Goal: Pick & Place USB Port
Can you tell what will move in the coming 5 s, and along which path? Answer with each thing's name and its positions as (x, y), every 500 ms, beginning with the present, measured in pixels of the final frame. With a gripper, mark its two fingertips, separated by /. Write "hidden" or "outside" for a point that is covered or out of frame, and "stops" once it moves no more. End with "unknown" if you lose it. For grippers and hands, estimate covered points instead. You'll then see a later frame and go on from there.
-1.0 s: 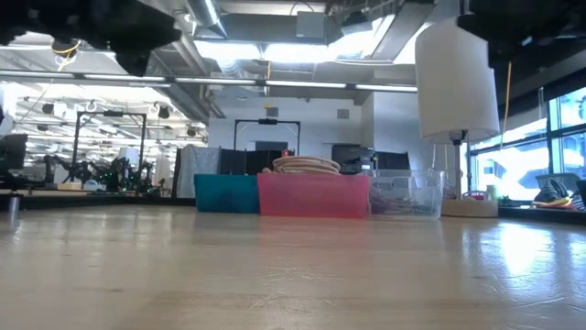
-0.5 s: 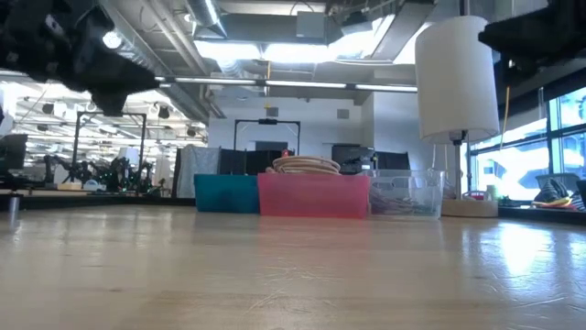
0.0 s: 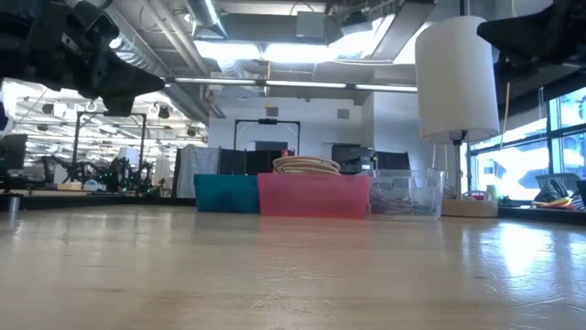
robot's left gripper: (163, 85)/(163, 85) (167, 101)/(167, 101) (168, 116)/(168, 116) (168, 118)/(168, 118) (162, 79)/(162, 79) (155, 55)/(155, 54) (153, 59)/(152, 58) (153, 66)/(152, 65) (147, 61)/(147, 60) (143, 57)/(142, 56) (143, 57)/(142, 56)
robot's right gripper: (480, 28)/(480, 28) (474, 60)/(474, 60) (473, 93)/(473, 94) (472, 93)/(469, 95) (473, 86)/(470, 87) (477, 62)/(475, 64) (477, 61)/(475, 64) (462, 72)/(461, 74) (449, 89)/(449, 90) stops

